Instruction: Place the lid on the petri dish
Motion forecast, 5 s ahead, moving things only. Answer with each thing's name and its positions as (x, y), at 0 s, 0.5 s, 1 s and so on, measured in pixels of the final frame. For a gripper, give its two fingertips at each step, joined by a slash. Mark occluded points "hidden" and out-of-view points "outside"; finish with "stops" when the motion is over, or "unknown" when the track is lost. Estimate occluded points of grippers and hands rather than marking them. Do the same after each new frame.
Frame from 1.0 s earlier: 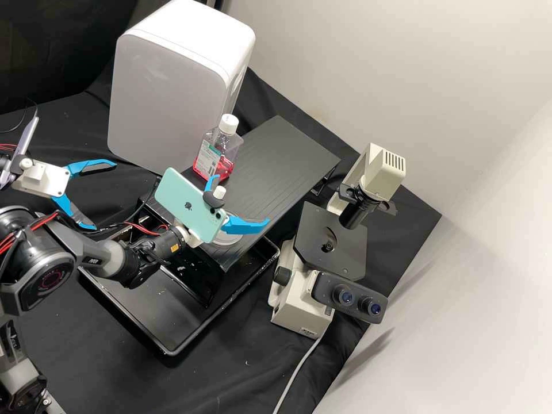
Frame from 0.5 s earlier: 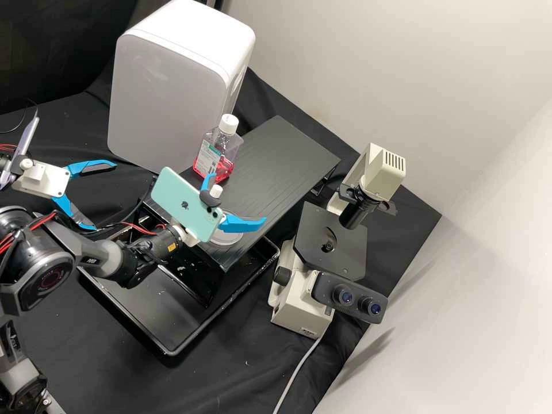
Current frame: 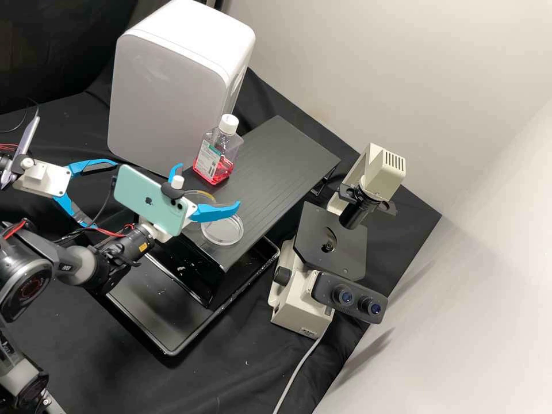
clear petri dish lid: (195, 205) (195, 205) (195, 205) (195, 205) (195, 205) (196, 205) (197, 206) (199, 207) (203, 209) (211, 215) (221, 222)
robot's right gripper: (236, 206)/(178, 167) (231, 227)/(178, 187) (226, 222)/(173, 184) (224, 222)/(171, 185) (220, 214)/(179, 187) (221, 215)/(181, 188) (230, 225)/(192, 195) (240, 238)/(205, 203) stops

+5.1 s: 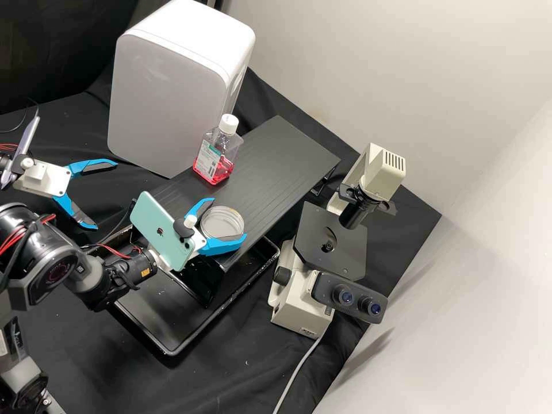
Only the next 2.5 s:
robot's right gripper: (239, 242)/(205, 205) (236, 240)/(203, 201) (236, 241)/(202, 203) (241, 251)/(194, 201) stops

